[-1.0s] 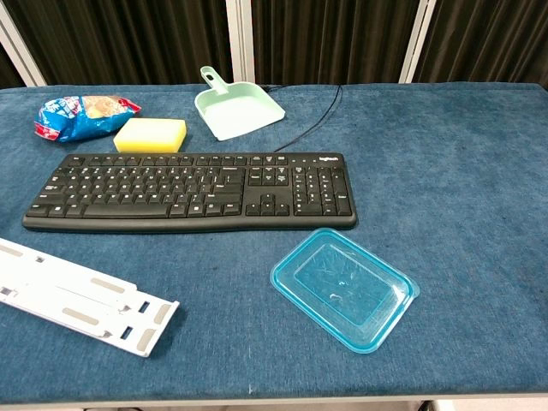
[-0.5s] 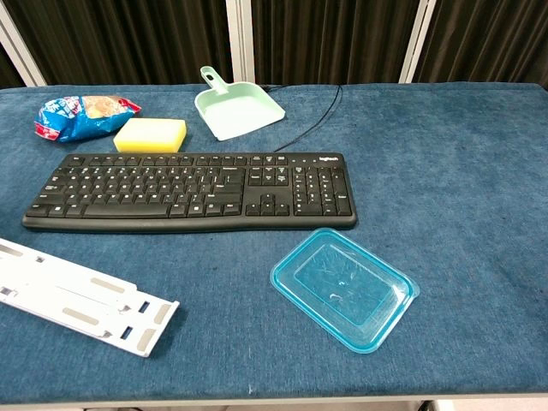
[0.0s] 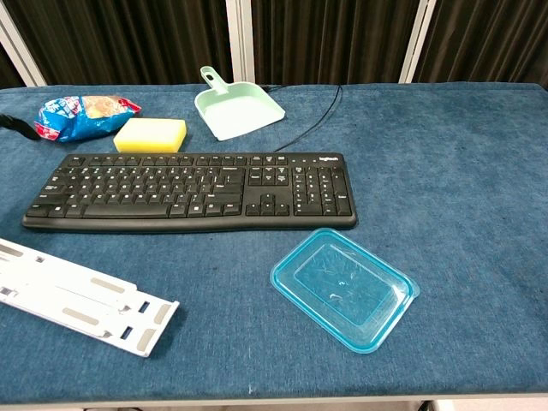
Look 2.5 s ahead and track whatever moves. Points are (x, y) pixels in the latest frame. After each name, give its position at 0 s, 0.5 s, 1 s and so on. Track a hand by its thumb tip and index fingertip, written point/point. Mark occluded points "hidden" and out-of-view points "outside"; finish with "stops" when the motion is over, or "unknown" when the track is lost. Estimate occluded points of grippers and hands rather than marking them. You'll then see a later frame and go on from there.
robot hand: (0, 161)/(38, 139) (4, 199)/(51, 176) (11, 207)/(57, 186) (4, 193)/(50, 170) outside outside

